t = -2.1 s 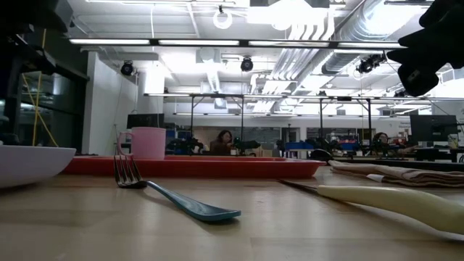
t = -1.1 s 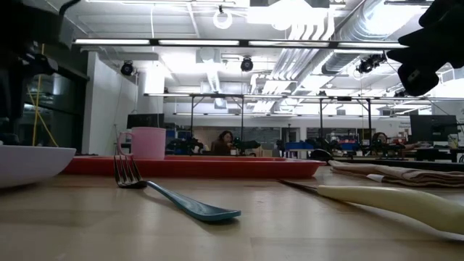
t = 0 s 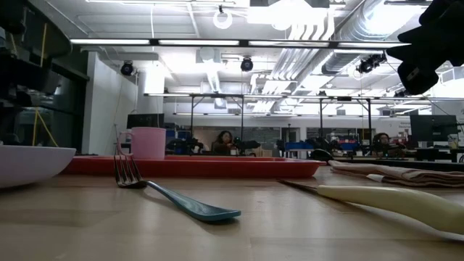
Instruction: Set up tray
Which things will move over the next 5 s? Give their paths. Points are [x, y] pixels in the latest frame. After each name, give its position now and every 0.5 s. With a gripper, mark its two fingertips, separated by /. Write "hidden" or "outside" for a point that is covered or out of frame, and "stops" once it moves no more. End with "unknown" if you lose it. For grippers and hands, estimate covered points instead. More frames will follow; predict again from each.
pale lilac plate: [14, 165] [14, 165] [17, 165] [28, 145] [34, 71] [74, 44] [142, 46] [183, 67] [195, 86] [206, 112] [206, 135]
robot's left gripper: outside outside outside outside outside [31, 58]/[31, 58] [93, 74]/[93, 74] [140, 82]/[140, 82] [143, 95]/[143, 95] [153, 109]/[153, 109] [151, 129]/[151, 129]
robot's right gripper: [399, 39]/[391, 49] [399, 39]/[391, 49] [399, 39]/[391, 49] [399, 39]/[391, 49] [399, 41]/[391, 50] [413, 34]/[402, 43] [423, 28]/[410, 38] [431, 24]/[416, 34] [436, 22]/[421, 33] [435, 22]/[420, 33] [446, 15]/[429, 27]

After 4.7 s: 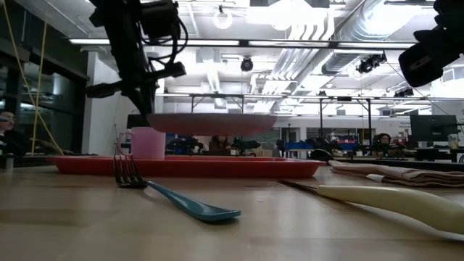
pale lilac plate: [211, 124] [202, 142] [197, 146] [191, 151] [190, 153] [189, 155] stops
robot's left gripper: [154, 122]/[154, 122] [145, 132]/[145, 132] [140, 136]/[140, 136] [136, 142]/[136, 142] [133, 144]/[133, 144] [130, 143]/[135, 143] [130, 143]/[135, 143] [128, 142]/[133, 142] [152, 114]/[157, 112] [182, 78]/[185, 74] [189, 42]/[193, 37]
robot's right gripper: [440, 19]/[424, 31] [446, 15]/[429, 28] [446, 15]/[429, 28] [444, 16]/[428, 28] [445, 16]/[428, 28] [448, 14]/[431, 27] stops

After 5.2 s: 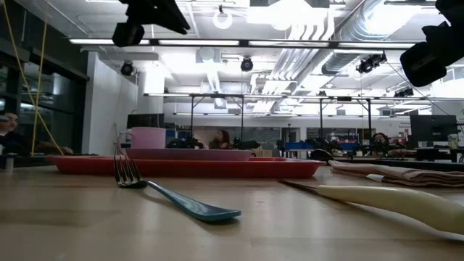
robot's left gripper: [185, 34]/[189, 28] [183, 32]/[185, 26] [160, 25]/[162, 20] [151, 42]/[151, 35] [134, 61]/[134, 55] [124, 85]/[123, 80] [122, 98]/[122, 93] [120, 103]/[120, 98] [116, 109]/[116, 104] [113, 113]/[113, 108] [113, 113]/[113, 108]
robot's right gripper: [451, 13]/[433, 26] [442, 16]/[427, 29] [423, 25]/[411, 37] [423, 24]/[411, 36] [415, 19]/[405, 31] outside/[402, 11] outside outside outside outside outside

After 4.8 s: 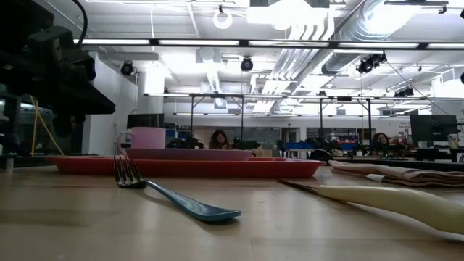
dark pink bowl: hidden hidden hidden hidden hidden hidden hidden hidden [460, 64] [426, 66] [369, 69]
robot's left gripper: [113, 113]/[113, 108] [113, 113]/[113, 108] [113, 113]/[113, 108] [111, 113]/[111, 108] [111, 113]/[111, 108] [111, 113]/[111, 108] [111, 113]/[111, 108] [112, 112]/[111, 107] [123, 92]/[122, 89] [123, 81]/[121, 77] [117, 65]/[114, 61]
robot's right gripper: outside outside outside outside outside outside outside outside outside [433, 89]/[433, 89] [362, 88]/[362, 88]

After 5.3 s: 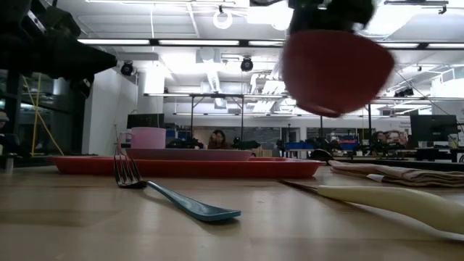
dark pink bowl: [336, 71] [258, 80] [214, 89] [195, 102] [192, 112] [191, 124] [191, 131] [192, 133] [193, 135] [189, 138] [190, 139]
robot's right gripper: [312, 86]/[312, 86] [249, 86]/[249, 86] [216, 89]/[216, 89] [204, 105]/[204, 105] [204, 108]/[204, 108] [202, 125]/[202, 125] [201, 130]/[201, 130] [203, 132]/[203, 132] stops

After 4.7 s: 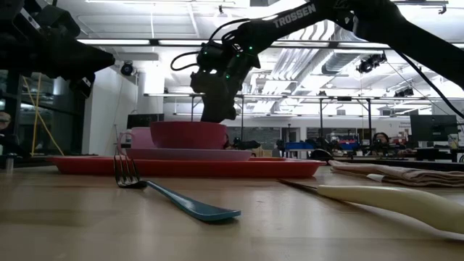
robot's right gripper: [200, 130]/[201, 131] [203, 131]/[204, 132] [199, 128]/[200, 130] [198, 127]/[199, 128] [196, 110]/[198, 112] [214, 109]/[215, 110] [226, 114]/[227, 115] [242, 115]/[242, 117] [251, 108]/[252, 110] [255, 78]/[256, 81] [264, 61]/[264, 64]

